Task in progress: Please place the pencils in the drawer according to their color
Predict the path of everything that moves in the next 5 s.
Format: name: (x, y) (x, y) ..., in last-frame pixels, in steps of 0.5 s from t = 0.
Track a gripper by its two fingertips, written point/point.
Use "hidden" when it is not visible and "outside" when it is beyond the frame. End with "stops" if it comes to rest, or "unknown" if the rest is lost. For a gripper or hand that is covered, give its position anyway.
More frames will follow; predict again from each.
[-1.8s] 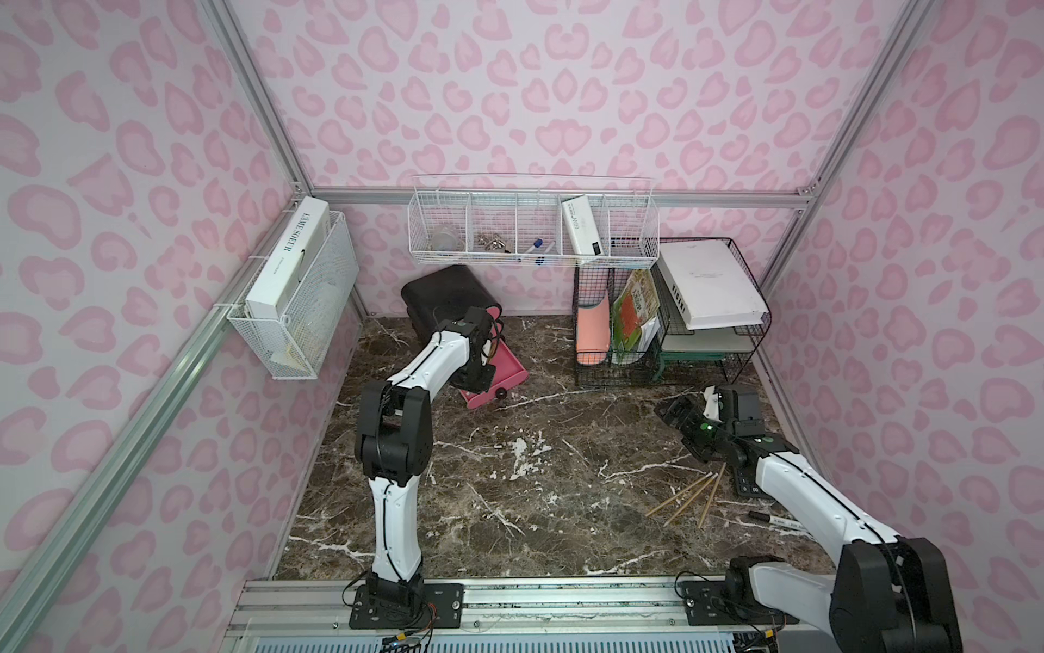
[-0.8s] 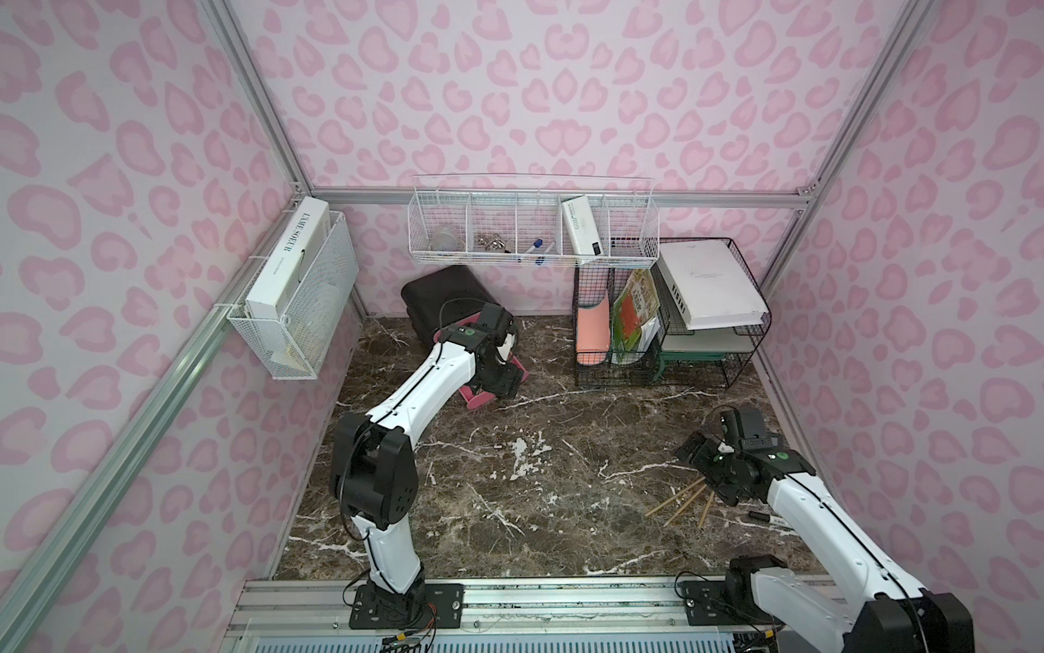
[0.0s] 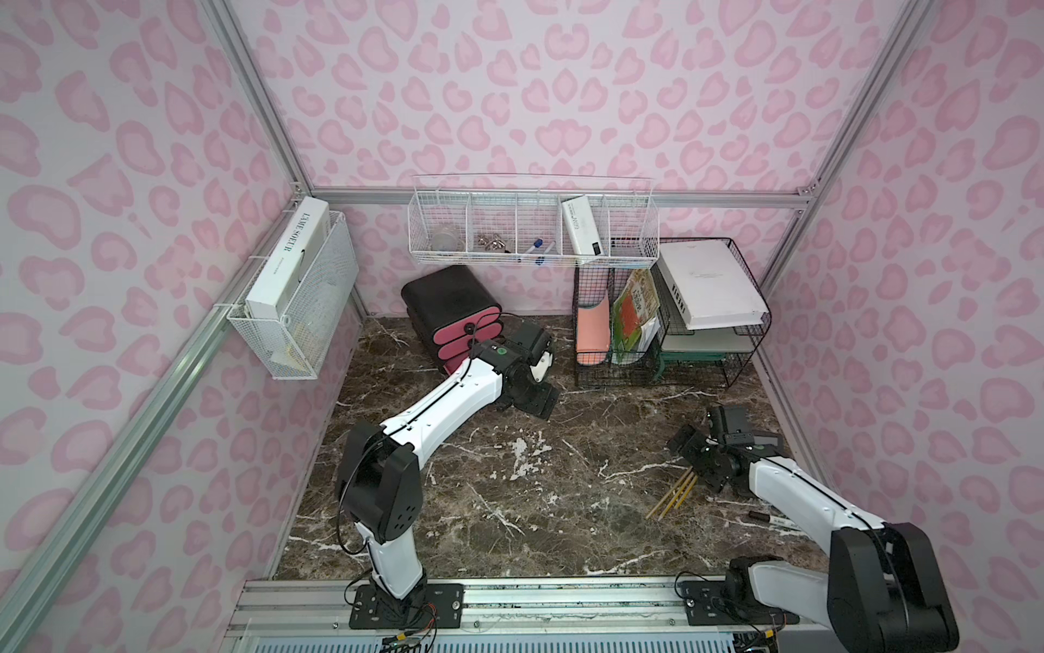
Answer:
yellow pencil: (672, 490) (652, 485) (633, 480) (626, 478) (609, 483) (596, 484) (595, 482) (595, 482) (595, 482) (580, 480) (573, 479)
yellow pencil: (680, 491) (659, 486) (637, 480) (629, 478) (611, 482) (600, 482) stops
yellow pencil: (693, 482) (666, 477) (639, 472) (629, 471) (614, 471) (604, 468) stops
left gripper: (532, 413)/(548, 418) (530, 416)/(547, 421) (529, 418)/(545, 423) (530, 419)/(547, 423) (533, 417)/(549, 422) (536, 419)/(552, 424) (552, 433)/(570, 438) (582, 459)/(602, 464) (584, 459)/(602, 464) (577, 454)/(589, 458) (573, 451)/(581, 453)
right gripper: (669, 444)/(679, 455) (640, 443)/(651, 453) (612, 441)/(624, 450) (601, 452)/(614, 460) (582, 465)/(596, 472) (590, 450)/(603, 458) (622, 433)/(634, 443) (652, 434)/(664, 446) stops

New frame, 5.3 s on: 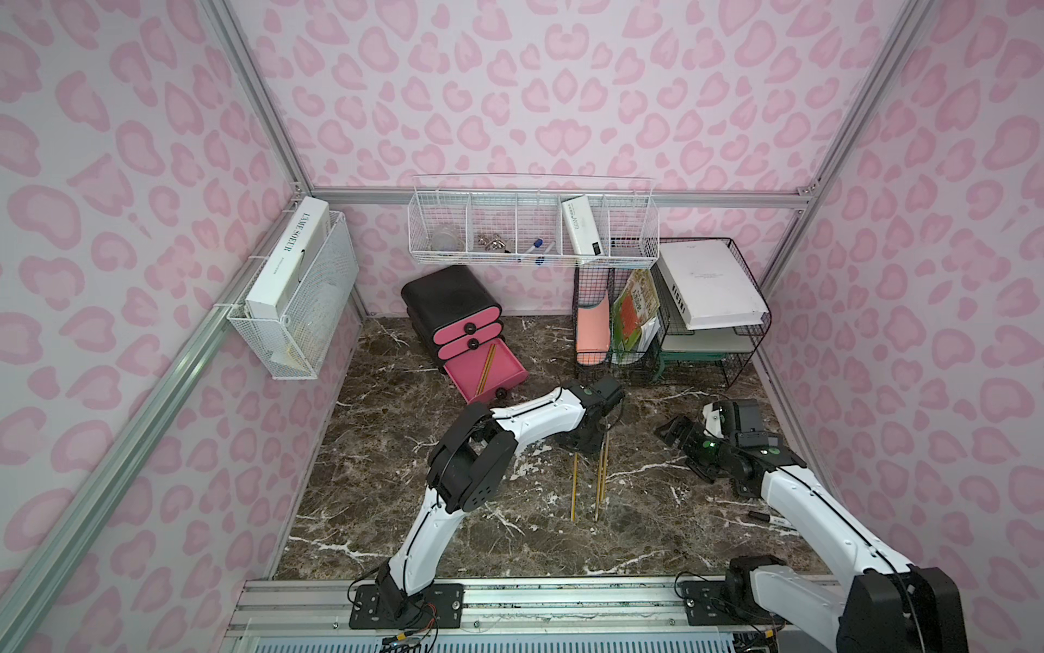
yellow pencil: (574, 478) (573, 479) (559, 469) (538, 440) (517, 412) (495, 382) (486, 370) stops
left gripper: (573, 449)/(579, 451) (572, 448)/(579, 449) (564, 437)/(571, 439) (545, 411)/(551, 413) (525, 386)/(531, 387) (504, 359)/(510, 360) (494, 347)/(500, 349) (491, 348)/(498, 349) (491, 349)/(505, 352) (491, 339)/(510, 343) (498, 362)/(515, 367)
right gripper: (656, 433)/(667, 444) (656, 433)/(667, 444) (653, 433)/(665, 444) (646, 434)/(659, 446) (639, 435)/(652, 447) (631, 436)/(644, 447) stops

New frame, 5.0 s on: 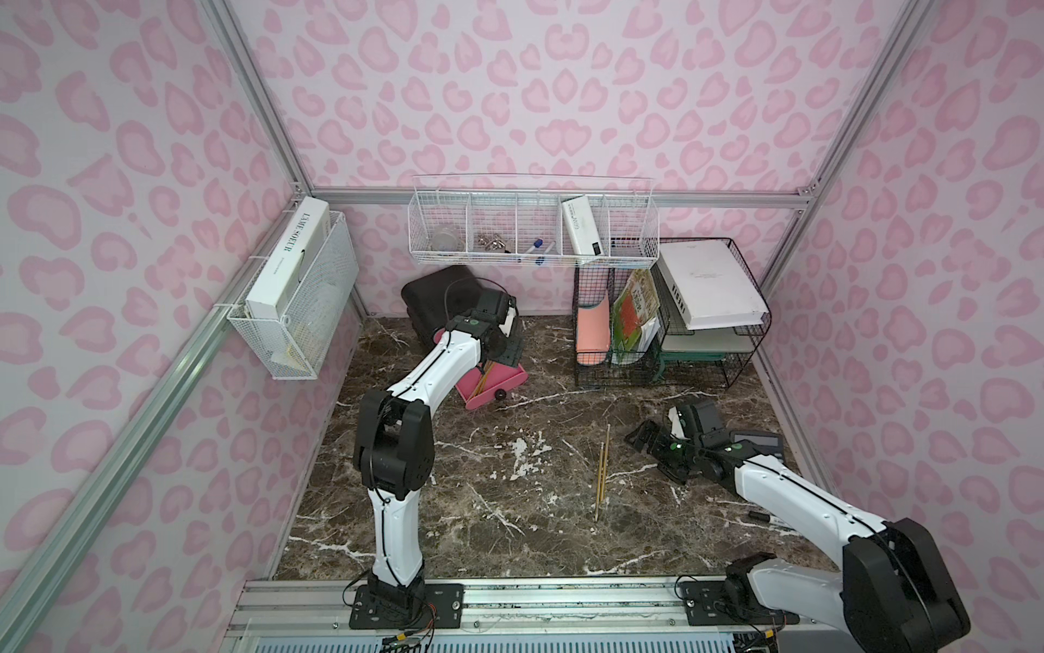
yellow pencil: (600, 480) (600, 480) (600, 480) (600, 480) (600, 480) (600, 480) (590, 480) (576, 478) (574, 478) (564, 469) (527, 426)
left gripper: (498, 361)/(516, 366) (498, 384)/(514, 389) (499, 389)/(516, 393) (518, 397)/(535, 402) (554, 421)/(570, 426) (588, 446)/(604, 451) (586, 452)/(601, 457) (576, 451)/(584, 454) (577, 451)/(584, 454) (569, 449)/(576, 452) (534, 404)/(540, 406)
right gripper: (625, 439)/(638, 451) (628, 441)/(641, 452) (630, 439)/(643, 451) (633, 440)/(646, 451) (639, 441)/(652, 453) stops

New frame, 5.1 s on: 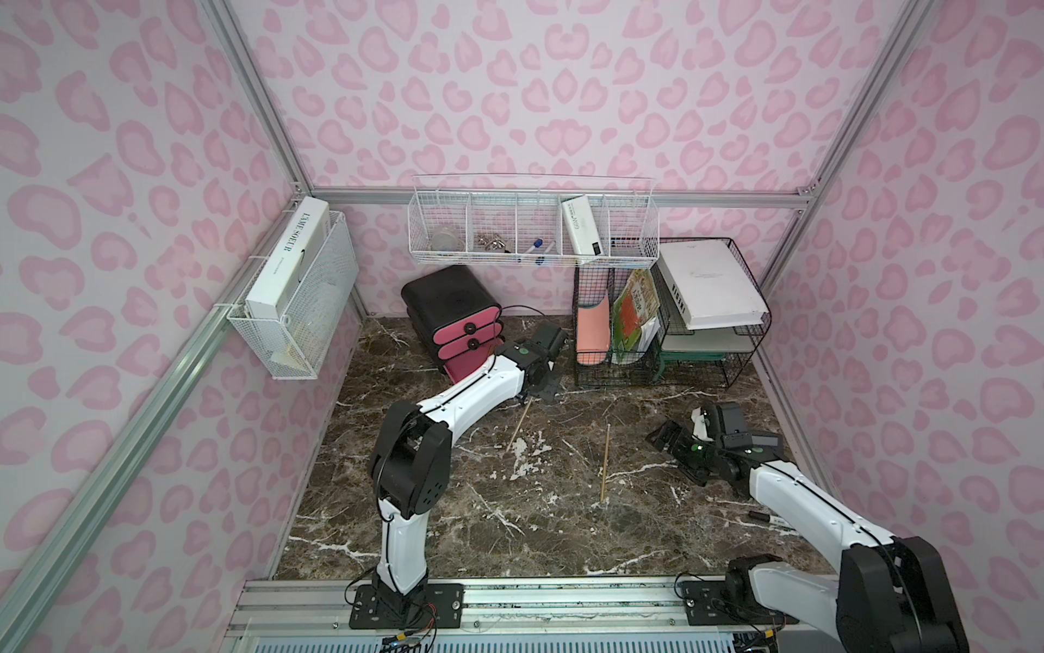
yellow pencil: (522, 420) (496, 382) (483, 371) stops
left gripper: (528, 397)/(535, 398) (507, 359)/(514, 361) (493, 349)/(500, 351) (492, 349)/(503, 352) (502, 352)/(521, 357) (540, 384)/(558, 389) (587, 432)/(605, 437) (601, 440)/(619, 444) (603, 437)/(618, 439) stops

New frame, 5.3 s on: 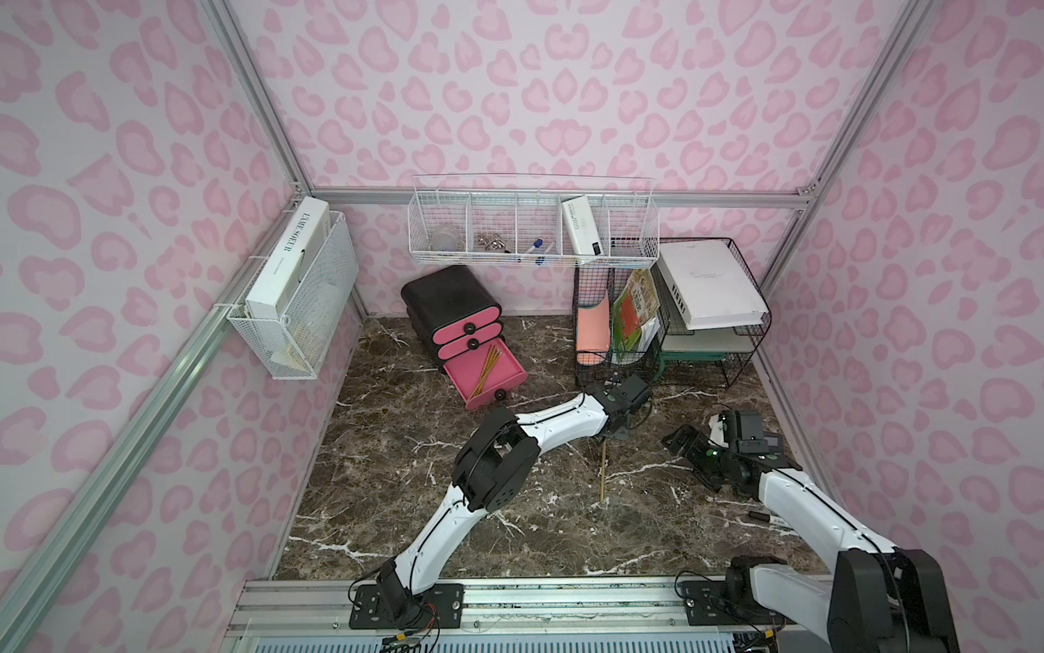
yellow pencil: (604, 465) (599, 465) (585, 465) (554, 453) (518, 399) (488, 375) stops
left gripper: (602, 434)/(610, 436) (599, 435)/(607, 437) (590, 437)/(598, 438) (561, 426)/(569, 428) (526, 378)/(532, 380) (499, 356)/(506, 357) (489, 354)/(496, 356) (489, 353)/(504, 354) (502, 328)/(519, 330) (474, 320)/(490, 320) (447, 312)/(462, 310)
right gripper: (661, 441)/(672, 452) (661, 439)/(672, 450) (661, 438)/(672, 449) (661, 438)/(672, 449) (645, 440)/(658, 452) (633, 437)/(646, 448) (630, 434)/(643, 446) (630, 433)/(643, 444) (628, 431)/(641, 442) (581, 395)/(591, 404) (534, 359)/(542, 367)

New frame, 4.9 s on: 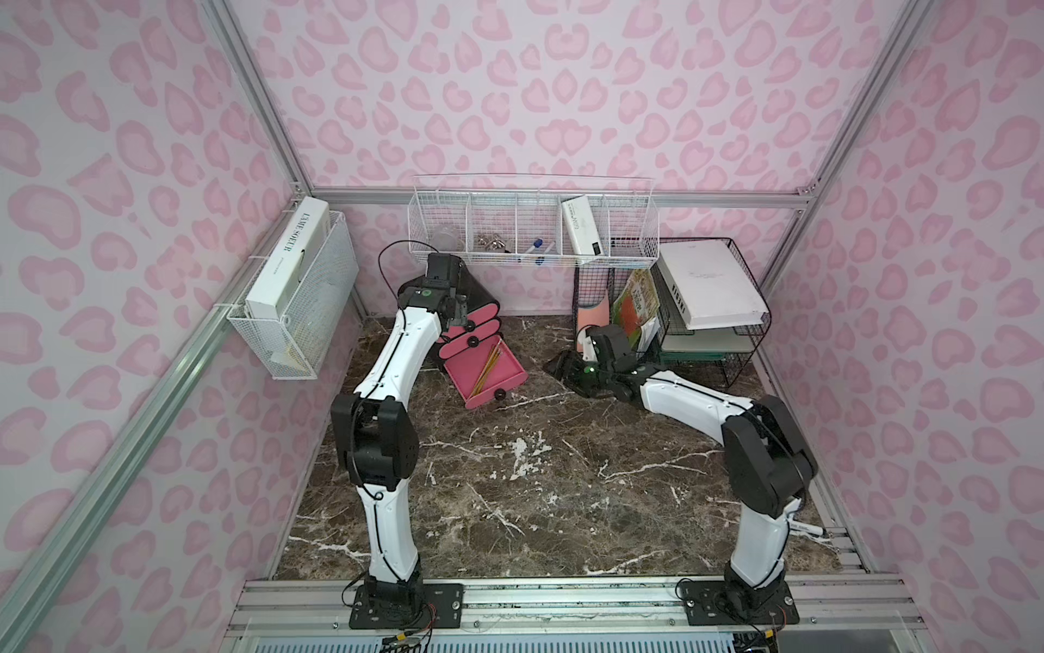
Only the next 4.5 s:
pink drawer with black knob: (486, 375) (486, 375) (486, 375) (481, 371) (476, 367) (476, 367) (475, 366) (468, 356) (462, 346) (460, 344)
right gripper: (543, 366)/(551, 374) (510, 351)/(516, 359) (494, 362)/(501, 371) (493, 353)/(498, 361) (491, 343)/(496, 351) (507, 387)/(514, 393) (492, 384)/(497, 390) (482, 368)/(487, 374) (486, 350)/(491, 357) (494, 342)/(498, 350)

